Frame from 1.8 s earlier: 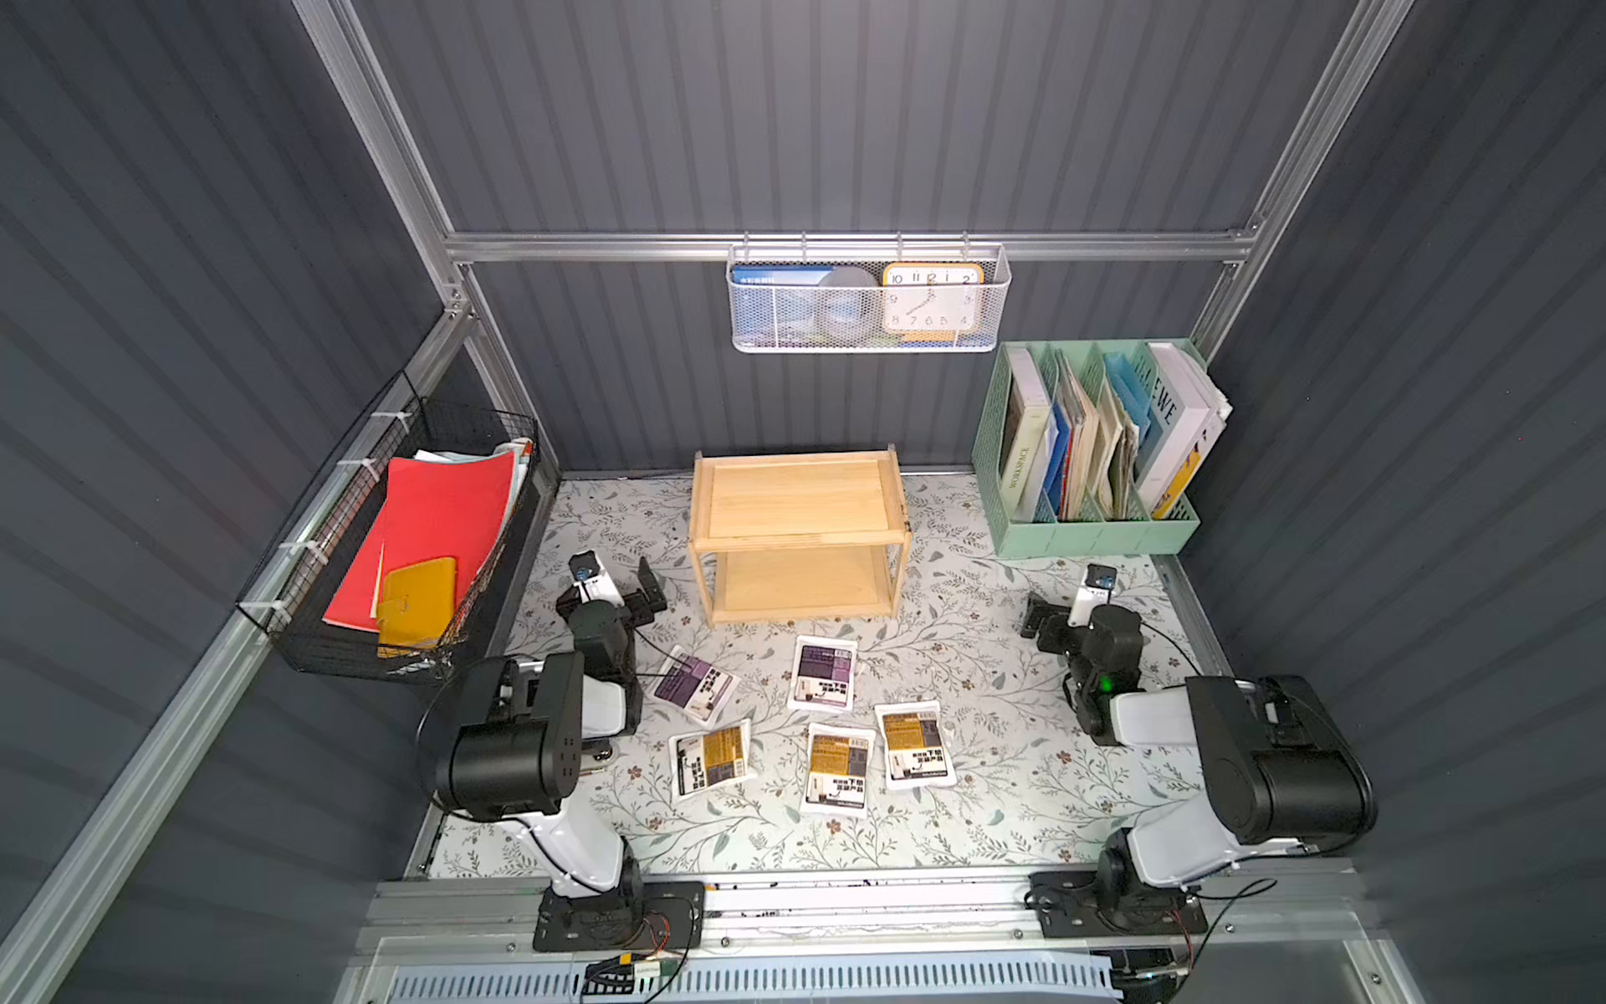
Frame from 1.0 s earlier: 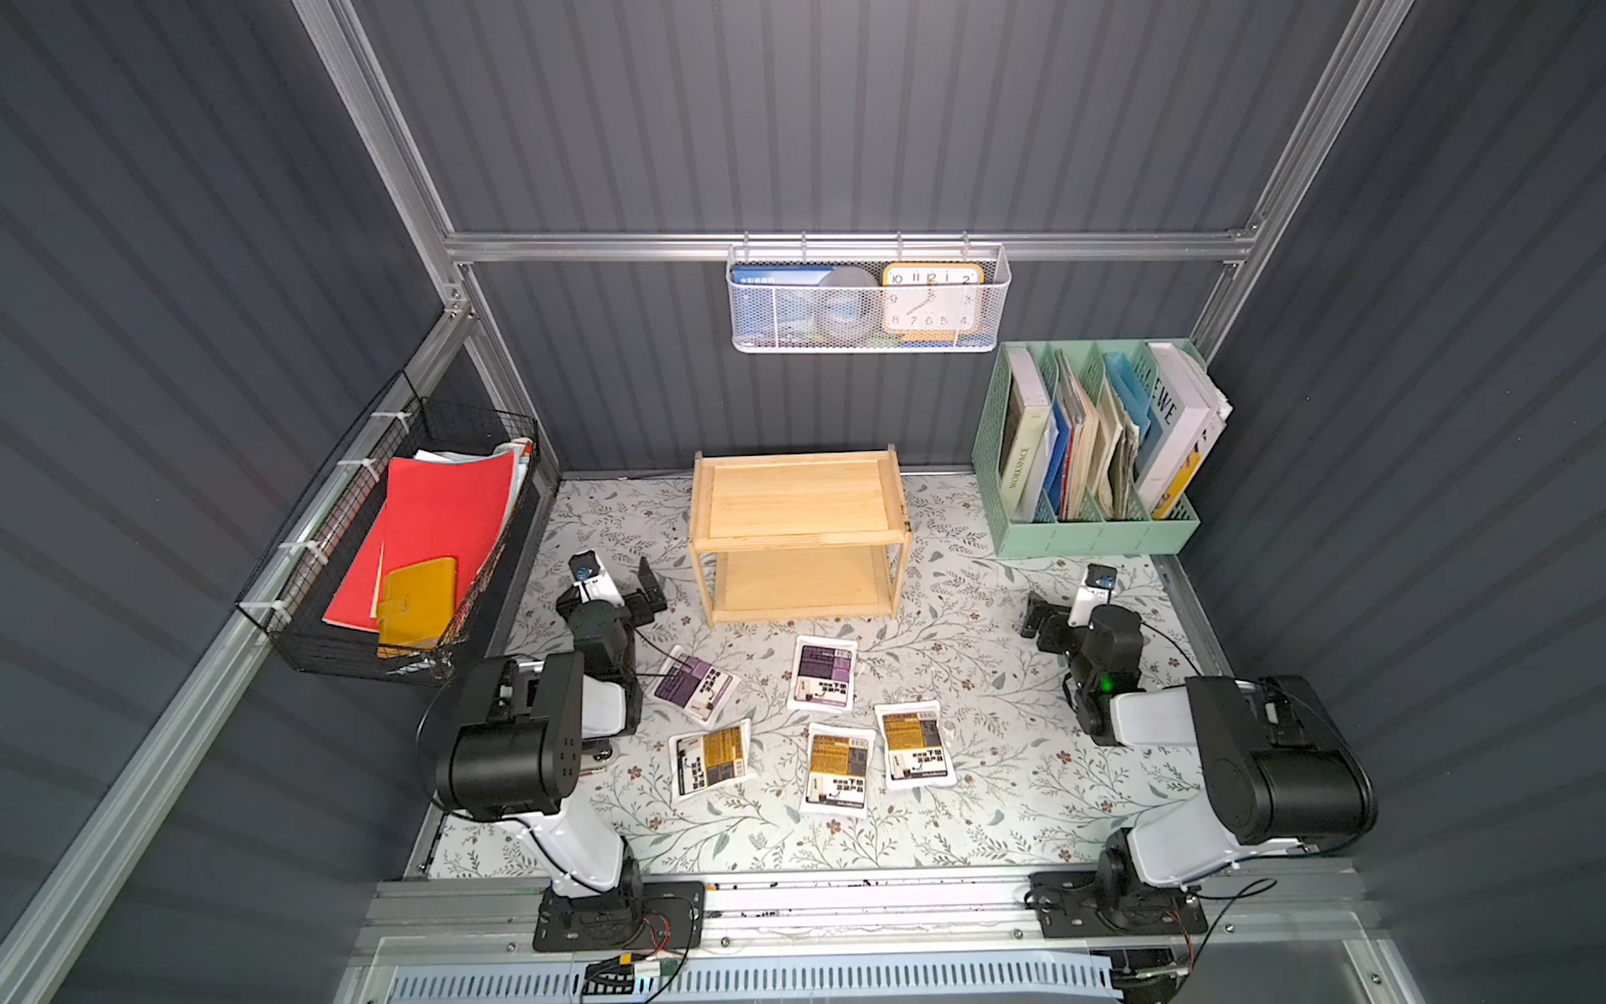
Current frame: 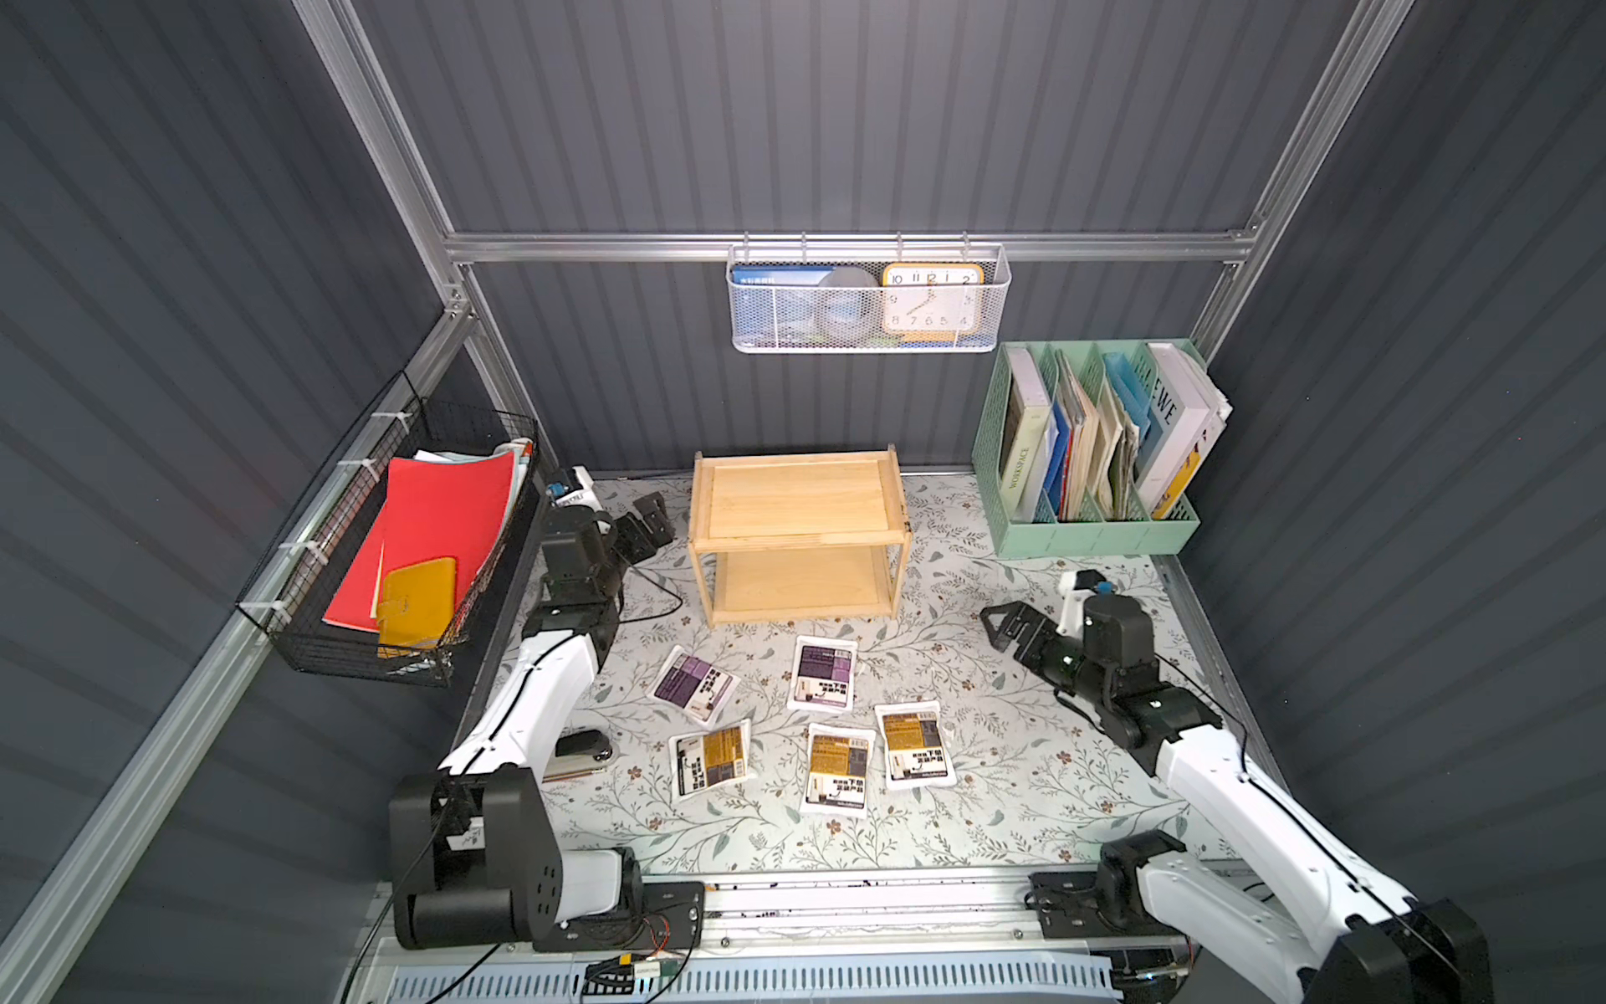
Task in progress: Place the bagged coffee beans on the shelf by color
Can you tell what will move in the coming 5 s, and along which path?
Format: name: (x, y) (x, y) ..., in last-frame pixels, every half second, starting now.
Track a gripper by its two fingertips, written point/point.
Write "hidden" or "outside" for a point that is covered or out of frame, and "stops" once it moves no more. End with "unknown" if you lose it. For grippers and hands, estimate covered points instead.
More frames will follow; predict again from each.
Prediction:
wooden shelf: (798, 535) (798, 535) (833, 535) (853, 535) (868, 535) stops
robot's left gripper: (607, 519)/(660, 496) (682, 482)/(730, 466) (734, 482)/(780, 468) (764, 477)/(812, 462) (679, 494)/(737, 469) (736, 597)/(794, 587) (810, 654)/(869, 659) (834, 676)/(893, 694) (824, 692)/(882, 714) (825, 693)/(882, 715) (832, 681)/(891, 700)
robot's right gripper: (982, 614)/(1023, 639) (941, 643)/(984, 666) (945, 654)/(989, 681) (951, 668)/(997, 696) (935, 718)/(979, 745) (927, 742)/(967, 774) (911, 720)/(943, 754) (922, 730)/(954, 765) (913, 730)/(943, 764) (911, 743)/(925, 760) (927, 757)/(929, 759)

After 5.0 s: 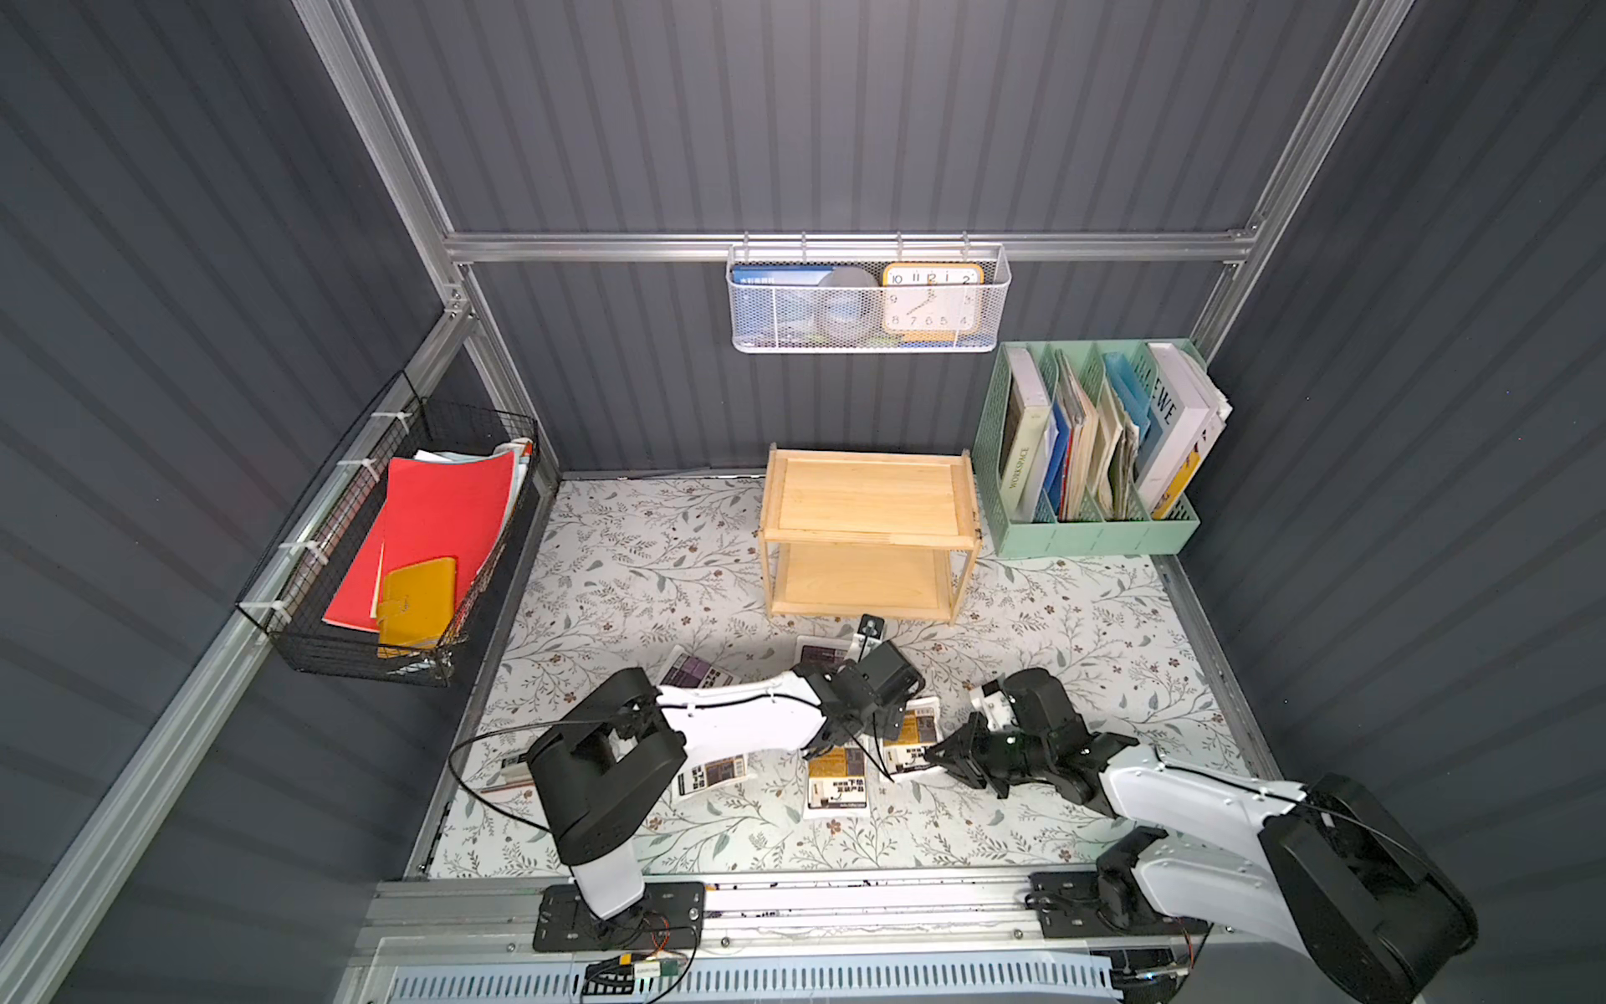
yellow coffee bag: (911, 738) (921, 733) (898, 654) (876, 576) (853, 497) (824, 480) (806, 479) (803, 473) (801, 476) stops
robot's left gripper: (832, 681)/(891, 700) (830, 640)/(896, 648) (772, 560)/(840, 547) (682, 478)/(745, 450) (658, 471)/(712, 441) (660, 469)/(713, 440) (664, 476)/(716, 447) (670, 481)/(721, 453) (674, 482)/(724, 455) (677, 482)/(727, 455) (690, 482)/(738, 456)
robot's right gripper: (927, 757)/(929, 759) (940, 749)/(941, 751) (936, 688)/(937, 690) (910, 598)/(912, 600) (865, 513)/(867, 515) (831, 488)/(833, 490) (813, 491)/(815, 494) (811, 487)/(813, 490) (802, 482)/(805, 486) (791, 481)/(809, 503) (799, 480)/(827, 507)

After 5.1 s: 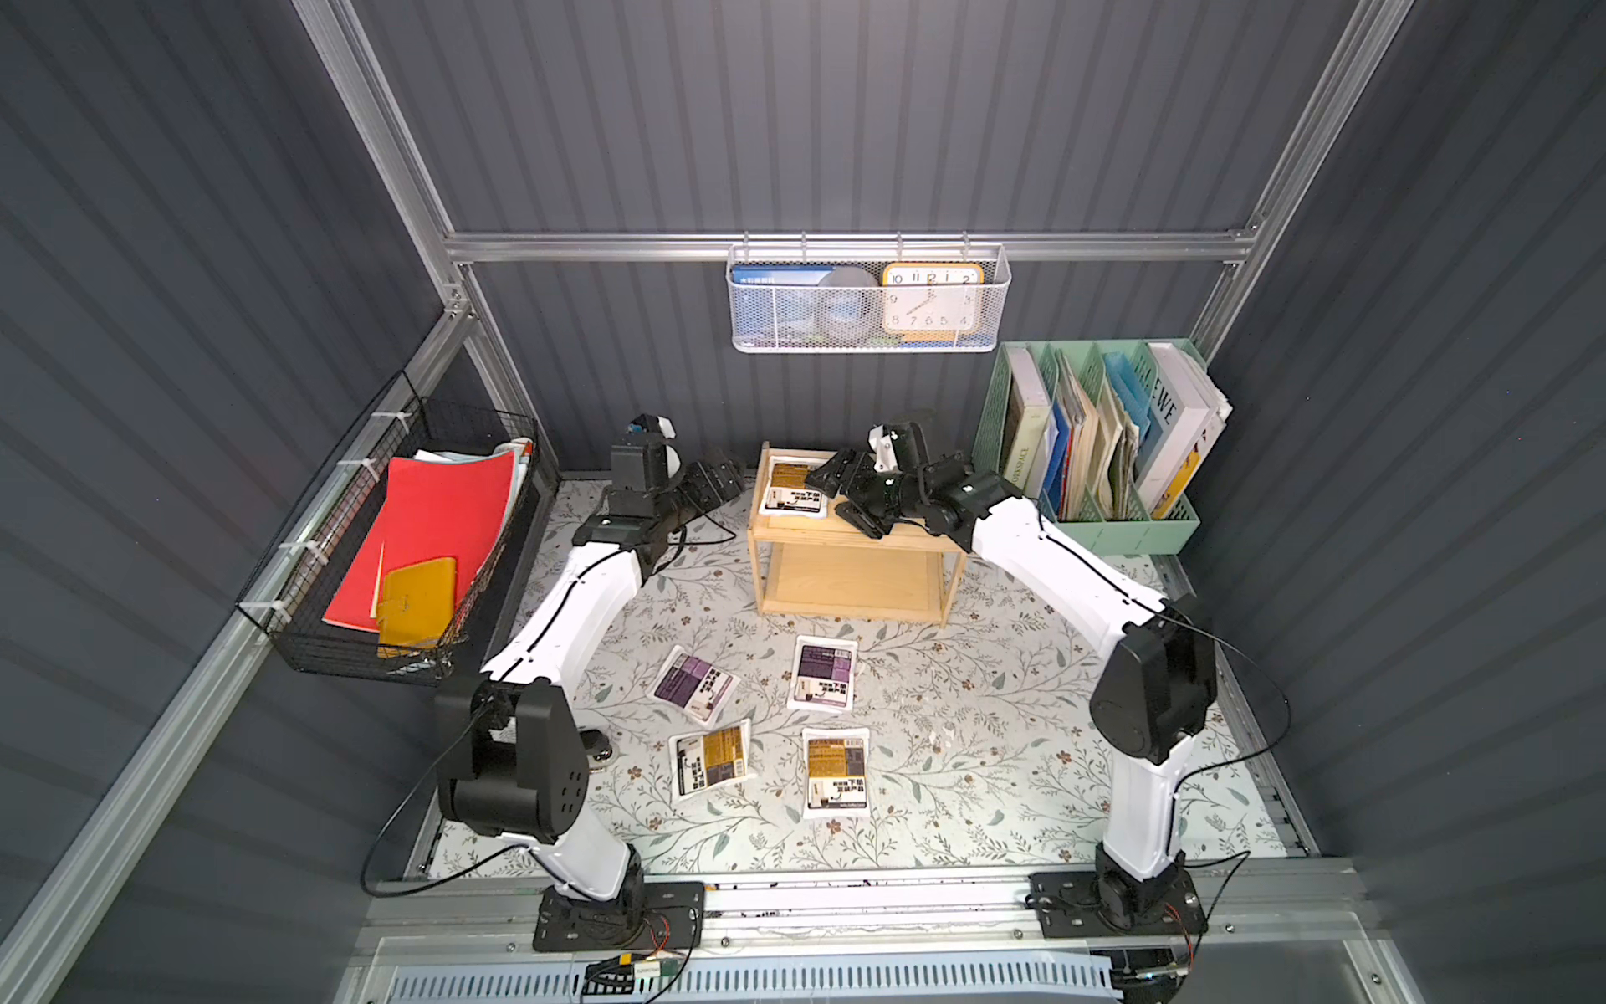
robot's left gripper: (697, 489)/(743, 464) (739, 506)/(786, 485) (755, 523)/(802, 502) (706, 526)/(759, 501) (713, 603)/(768, 581) (772, 682)/(827, 670) (770, 711)/(827, 702) (749, 705)/(809, 695) (753, 717)/(814, 712) (758, 732)/(820, 730) (761, 731)/(823, 729)
robot's right gripper: (805, 480)/(834, 507) (841, 512)/(871, 536) (868, 618)/(901, 634) (885, 703)/(924, 713) (891, 753)/(932, 762) (913, 753)/(952, 766) (919, 769)/(958, 784) (876, 804)/(918, 812) (862, 802)/(902, 817) (854, 804)/(893, 820) (850, 801)/(886, 818)

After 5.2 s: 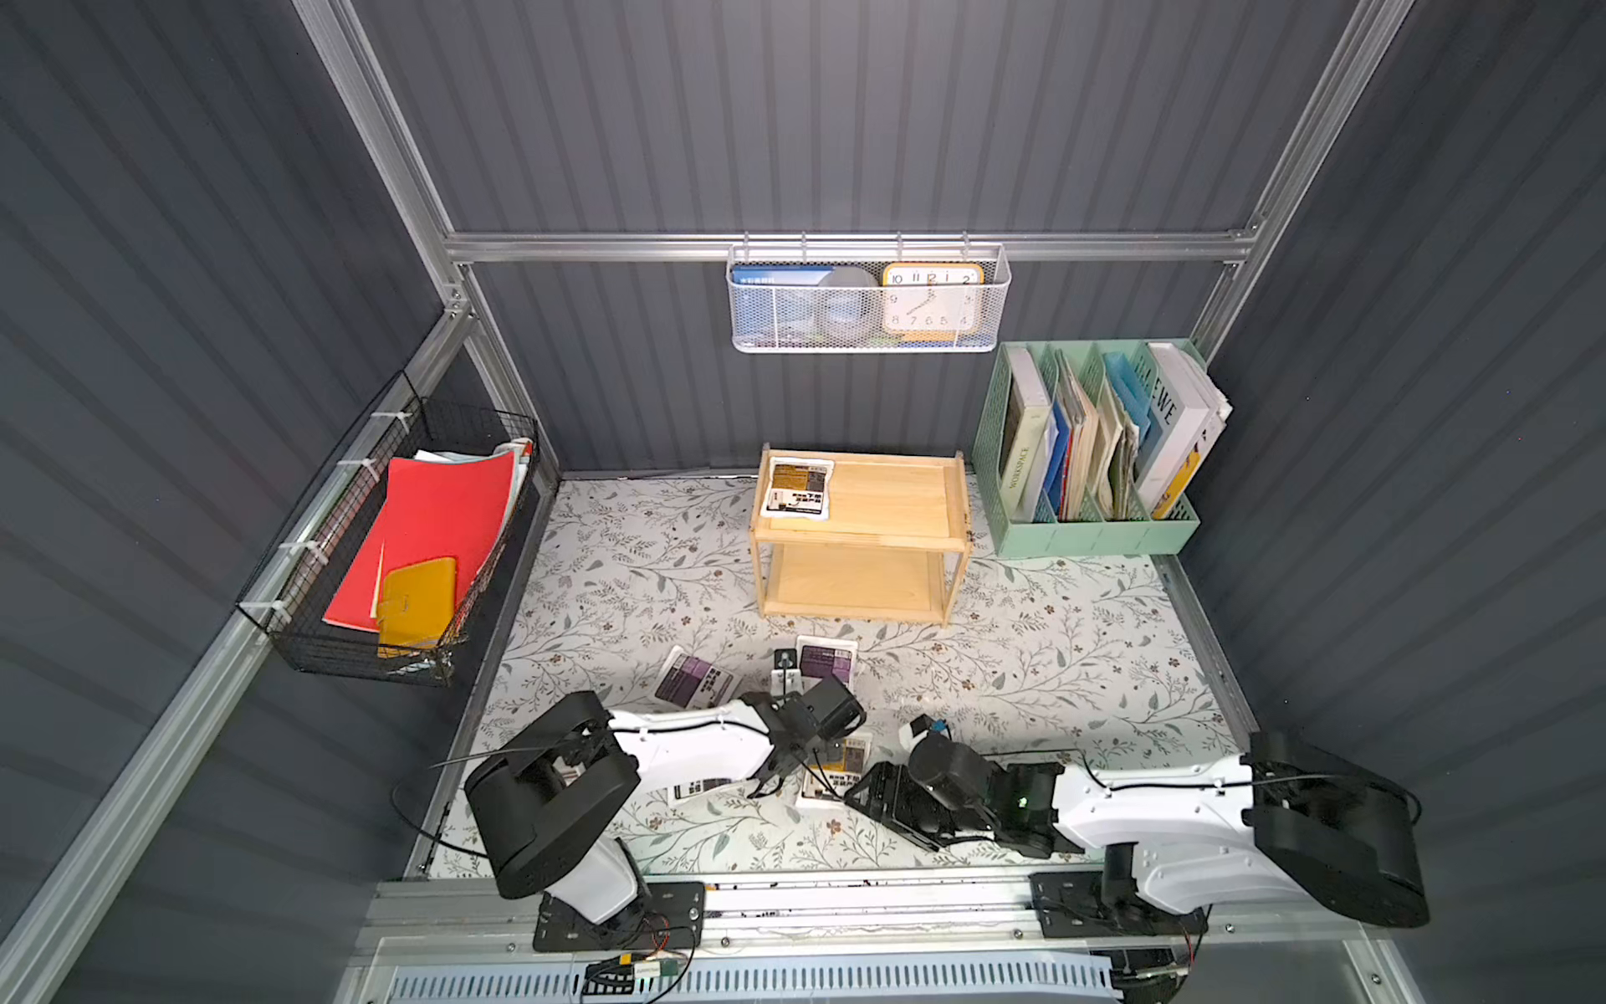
yellow coffee bag: (833, 773) (833, 773) (836, 773) (858, 776) (886, 735) (903, 620) (901, 522) (881, 492) (866, 492) stops
robot's left gripper: (762, 731)/(824, 728) (764, 733)/(826, 730) (766, 734)/(827, 731) (787, 689)/(853, 682) (759, 612)/(825, 598) (700, 522)/(767, 501) (661, 467)/(719, 440) (668, 472)/(720, 445) (673, 470)/(724, 443) (676, 478)/(726, 451) (680, 491)/(729, 464)
robot's right gripper: (846, 798)/(881, 817) (823, 789)/(850, 808) (849, 803)/(853, 807) (872, 805)/(873, 806) (899, 764)/(901, 765) (910, 653)/(912, 654) (909, 552)/(911, 553) (888, 517)/(890, 518) (873, 514)/(876, 517) (874, 504)/(895, 519) (876, 500)/(887, 508)

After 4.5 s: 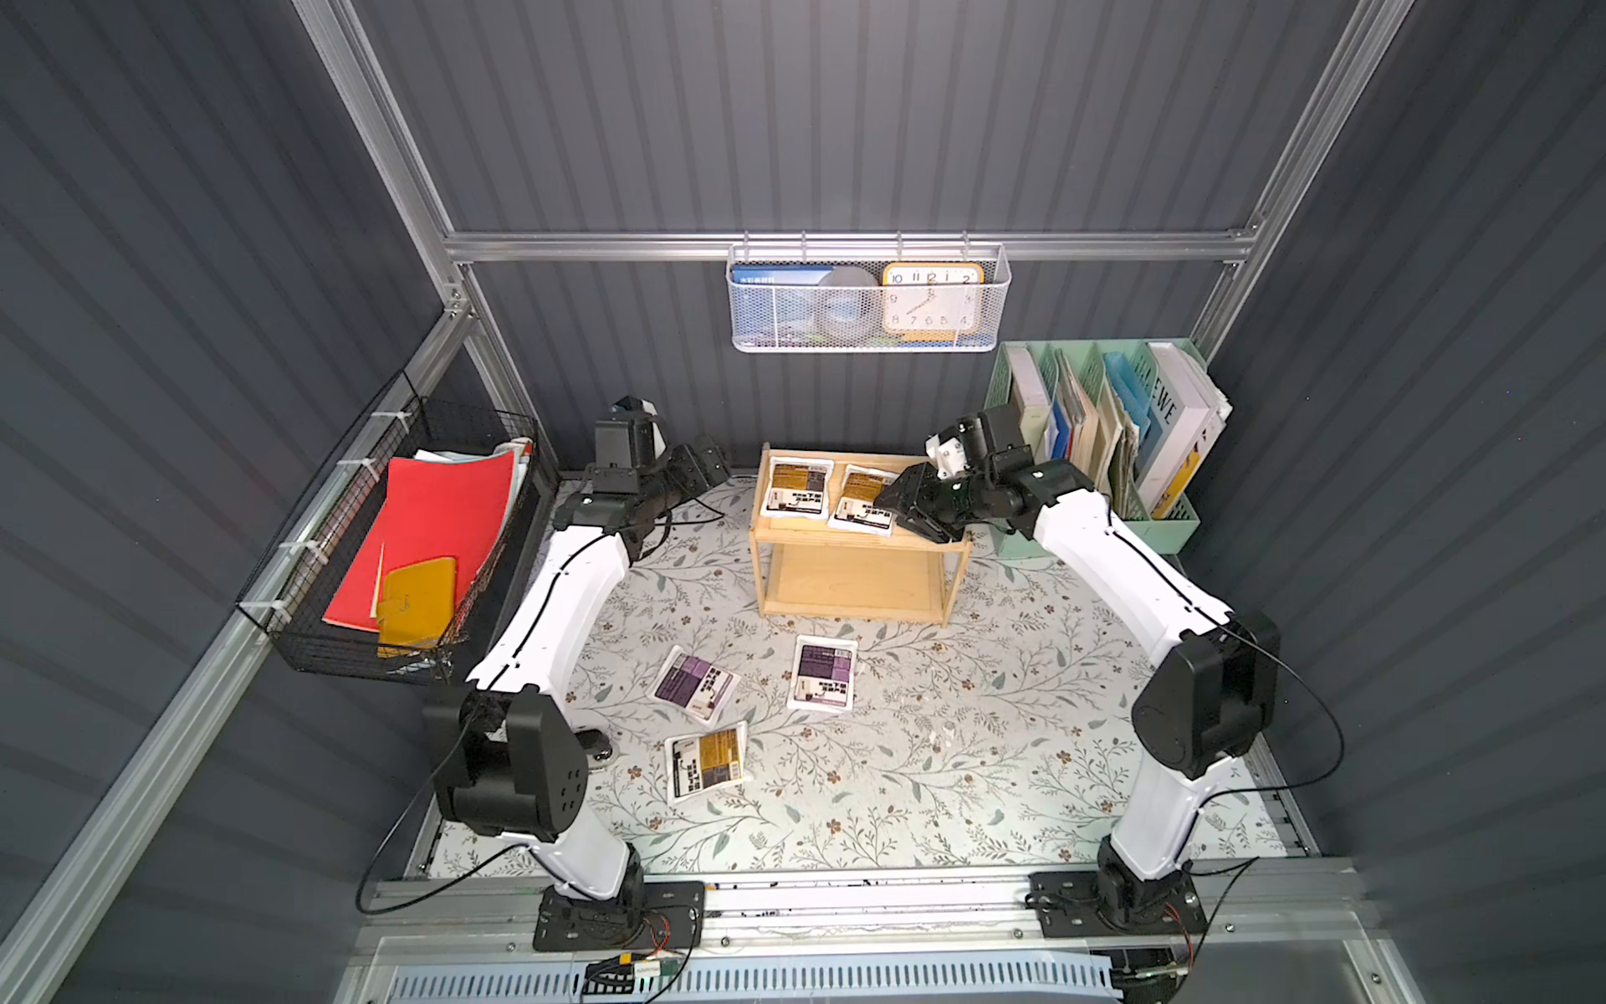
robot's left gripper: (676, 478)/(726, 451) (680, 491)/(729, 464) (680, 505)/(729, 479) (667, 564)/(718, 536) (701, 641)/(752, 611) (704, 701)/(754, 666) (707, 726)/(755, 688) (707, 750)/(756, 711) (748, 753)/(799, 721) (795, 709)/(847, 677) (714, 767)/(758, 716)
robot's right gripper: (874, 504)/(895, 519) (876, 500)/(887, 508) (873, 484)/(896, 504) (877, 496)/(902, 516) (830, 649)/(860, 657) (856, 699)/(888, 708) (870, 704)/(902, 717) (874, 706)/(906, 722) (882, 704)/(915, 720) (913, 712)/(946, 729) (902, 716)/(934, 732)

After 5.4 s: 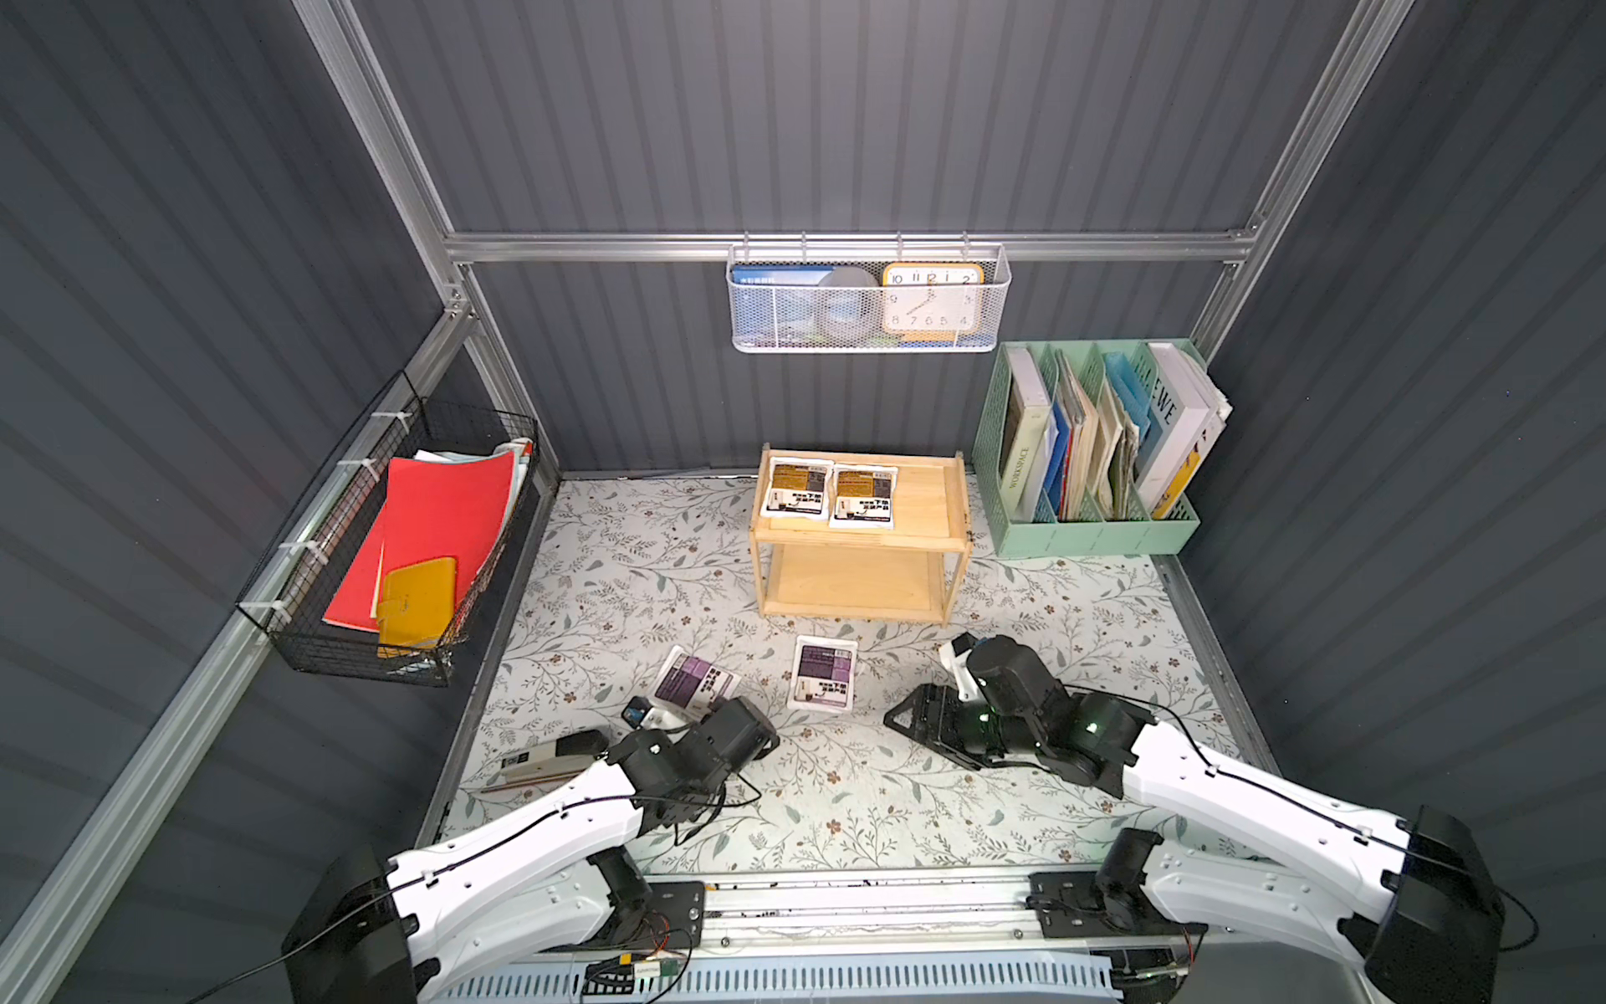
yellow coffee bag: hidden (706, 760) (713, 756) hidden (785, 740) (784, 740) (780, 740) (786, 733) (788, 735) (800, 740) hidden
robot's left gripper: (696, 771)/(735, 714) (684, 759)/(725, 704) (704, 750)/(751, 703) (780, 738)/(830, 698) (766, 675)/(812, 633) (725, 650)/(774, 613) (726, 647)/(777, 611) (728, 672)/(778, 638) (741, 701)/(792, 671) (772, 729)/(824, 703) (830, 751)/(885, 727)
robot's right gripper: (886, 719)/(917, 735) (880, 719)/(910, 734) (890, 710)/(920, 726) (897, 714)/(927, 729) (861, 777)/(895, 788) (791, 789)/(826, 803) (778, 729)/(800, 756) (814, 678)/(835, 705) (868, 725)/(894, 749) (896, 740)/(923, 764) (910, 741)/(938, 765)

